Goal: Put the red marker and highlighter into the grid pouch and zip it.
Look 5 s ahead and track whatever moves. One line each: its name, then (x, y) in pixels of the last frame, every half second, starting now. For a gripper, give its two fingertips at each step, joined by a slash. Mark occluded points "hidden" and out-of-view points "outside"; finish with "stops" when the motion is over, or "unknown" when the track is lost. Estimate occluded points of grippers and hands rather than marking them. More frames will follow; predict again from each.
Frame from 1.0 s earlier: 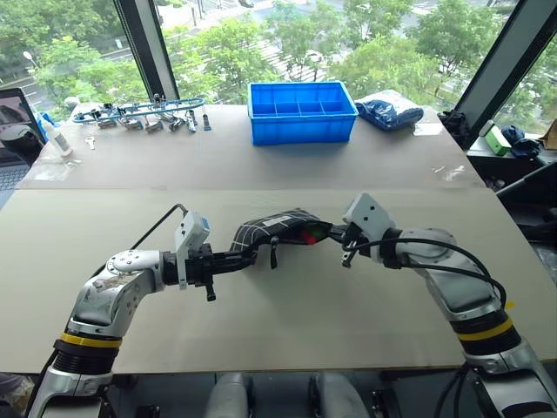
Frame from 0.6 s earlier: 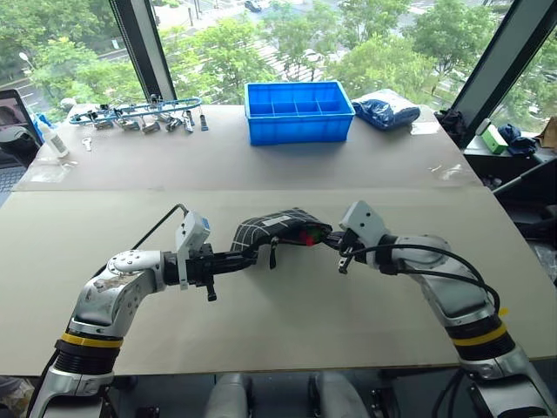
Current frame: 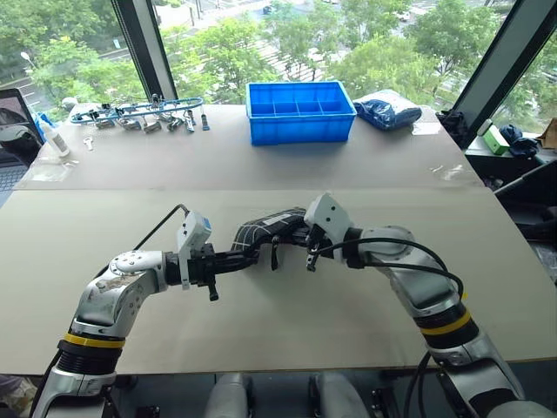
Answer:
black grid pouch: (278, 229) (275, 229) (278, 226) (279, 226) (278, 227) (289, 231) (300, 235) (302, 237) (301, 238) (295, 246) (291, 246)
left gripper: (259, 253)/(259, 259) (257, 255)/(257, 261) (257, 253)/(257, 259) (260, 254)/(260, 260) (260, 256)/(260, 262) (261, 257)/(261, 263) (263, 258)/(263, 263) (263, 256)/(263, 261) (263, 254)/(262, 259) (252, 256)/(252, 271) (229, 226)/(239, 259)
right gripper: (283, 234)/(282, 239) (296, 227)/(293, 236) (317, 263)/(310, 278) (284, 262)/(278, 270) (264, 250)/(263, 254) (305, 246)/(304, 250) (347, 242)/(345, 246) (366, 247)/(363, 254) (383, 254)/(378, 266) (407, 245)/(392, 269) (413, 253)/(396, 276)

